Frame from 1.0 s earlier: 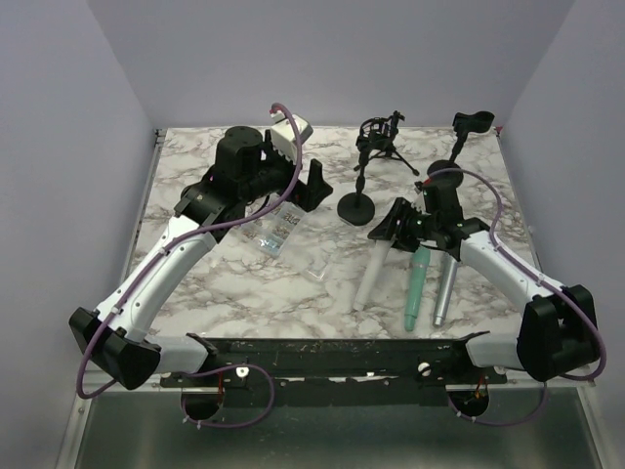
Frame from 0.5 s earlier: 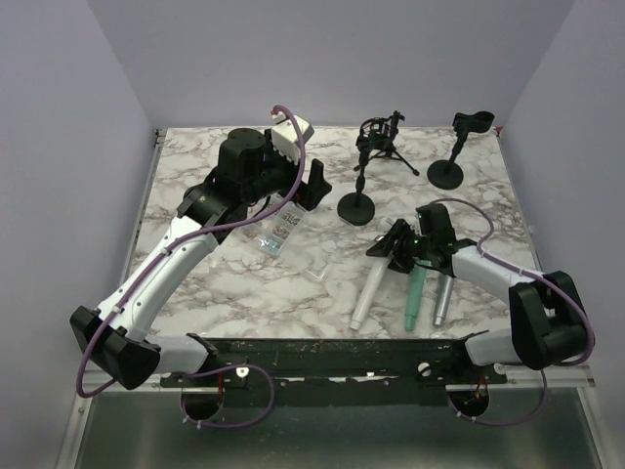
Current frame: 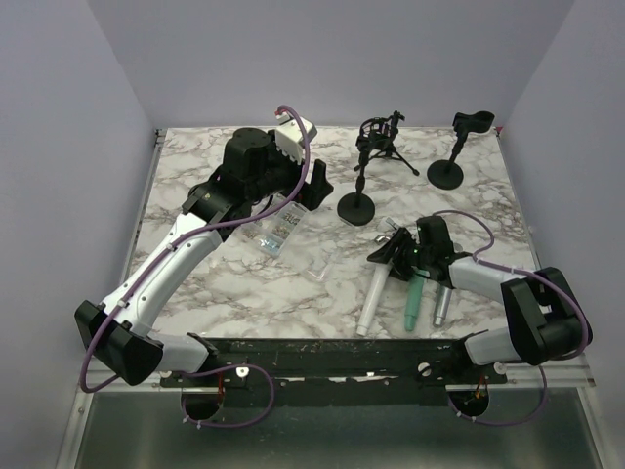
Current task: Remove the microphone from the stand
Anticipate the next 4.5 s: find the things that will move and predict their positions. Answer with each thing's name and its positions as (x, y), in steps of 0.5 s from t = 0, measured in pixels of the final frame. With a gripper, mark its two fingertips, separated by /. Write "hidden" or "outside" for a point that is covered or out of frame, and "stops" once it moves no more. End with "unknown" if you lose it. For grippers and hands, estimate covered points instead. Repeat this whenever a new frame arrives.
robot's right gripper: (371, 257)/(381, 268) (371, 255)/(382, 266) (374, 254)/(388, 265) (376, 195)/(397, 206) (365, 137)/(384, 149) (365, 140)/(376, 148) (363, 158)/(373, 166) (362, 156)/(377, 166) (372, 160)/(398, 171) (418, 199)/(451, 208)

